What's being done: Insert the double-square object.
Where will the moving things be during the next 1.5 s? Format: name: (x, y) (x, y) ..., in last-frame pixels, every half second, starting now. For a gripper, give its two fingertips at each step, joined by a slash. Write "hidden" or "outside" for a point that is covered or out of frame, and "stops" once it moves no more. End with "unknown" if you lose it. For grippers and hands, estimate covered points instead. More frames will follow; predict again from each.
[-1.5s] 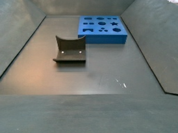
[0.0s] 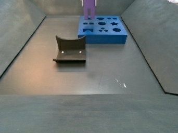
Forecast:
purple double-square peg: (89, 8) (89, 12) (88, 16) (87, 21)
robot gripper: (83, 6)/(96, 6) (83, 11)/(96, 10) (81, 15)/(94, 15) (81, 21)/(93, 20)

